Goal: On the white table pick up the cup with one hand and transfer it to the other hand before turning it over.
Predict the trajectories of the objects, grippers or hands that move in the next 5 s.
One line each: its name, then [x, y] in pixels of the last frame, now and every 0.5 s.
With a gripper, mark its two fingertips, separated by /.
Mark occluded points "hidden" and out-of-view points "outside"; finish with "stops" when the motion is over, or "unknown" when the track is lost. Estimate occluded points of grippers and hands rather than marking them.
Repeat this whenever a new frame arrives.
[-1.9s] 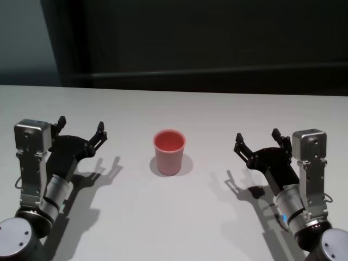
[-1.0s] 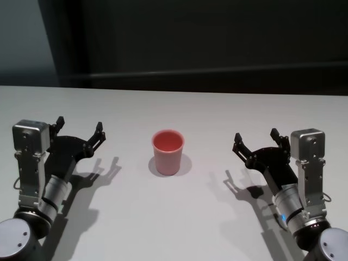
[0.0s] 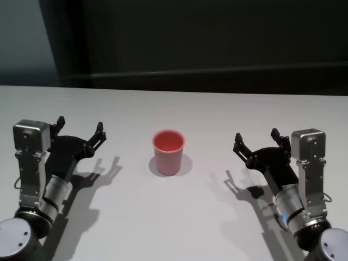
robot's left gripper: [61, 115]/[97, 120] [61, 115]/[97, 120] [61, 115]/[97, 120] [59, 115]/[95, 120] [52, 110]/[88, 117] [50, 93]/[87, 107] [56, 68]/[91, 91] [74, 44]/[104, 77] [103, 34]/[122, 76] [133, 40]/[136, 86] [154, 60]/[146, 102]

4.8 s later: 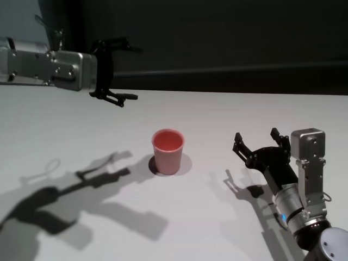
robot's left gripper: [147, 51]/[142, 95] [161, 74]/[148, 114] [165, 86]/[147, 122] [169, 91]/[149, 124] [170, 97]/[148, 129] [172, 111]/[147, 140] [177, 126]/[151, 152] [179, 134]/[153, 158] [177, 139]/[149, 162] [175, 142]/[148, 164] [177, 144]/[150, 166]

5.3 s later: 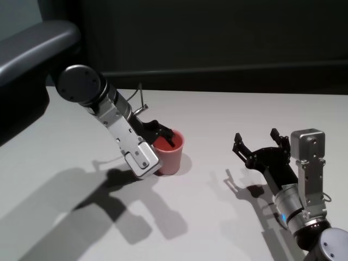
pink cup: [169, 153] [169, 153] [169, 152] [169, 150] [171, 146] [175, 130] [185, 91] [197, 56] [210, 44] [218, 38] [222, 35]
robot's left gripper: [178, 144]/[152, 165] [177, 146]/[158, 161] [171, 151]/[161, 159] [166, 154]/[163, 157] [167, 152]/[165, 154] [171, 138]/[170, 140] [181, 104]/[180, 107] [192, 62]/[192, 65] [205, 49]/[205, 52] [216, 43]/[216, 46] [218, 41]/[219, 43]

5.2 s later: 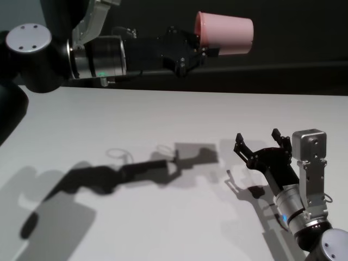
robot's right gripper: [239, 134]/[274, 131] [239, 134]/[274, 131] [239, 134]/[274, 131] [239, 134]/[274, 131] [239, 134]/[274, 131] [240, 135]/[274, 131] [242, 132]/[276, 130] [249, 118]/[283, 119] [260, 100]/[290, 105] [266, 88]/[291, 97] [268, 78]/[287, 90]

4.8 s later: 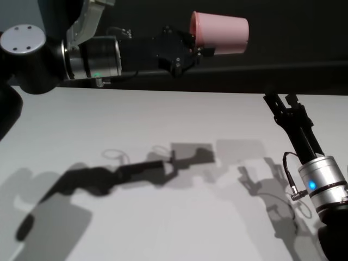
robot's right gripper: [268, 83]/[289, 94] [267, 74]/[283, 86] [257, 67]/[271, 78] [247, 61]/[260, 72] [243, 59]/[255, 70] [242, 60]/[254, 71] [253, 59]/[261, 72] [271, 60]/[271, 75] [269, 59]/[264, 75] [259, 52]/[252, 68] [253, 43]/[244, 59]

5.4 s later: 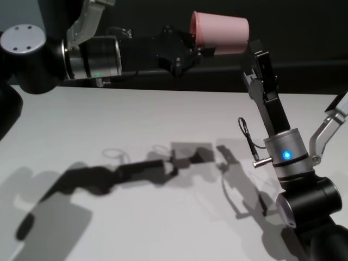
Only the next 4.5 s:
robot's right gripper: [252, 40]/[242, 55] [251, 37]/[240, 52] [249, 32]/[237, 47] [246, 26]/[234, 41] [246, 21]/[233, 37] [246, 17]/[233, 33] [245, 15]/[232, 31] [242, 15]/[229, 31] [241, 16]/[228, 32] [240, 16]/[229, 31]

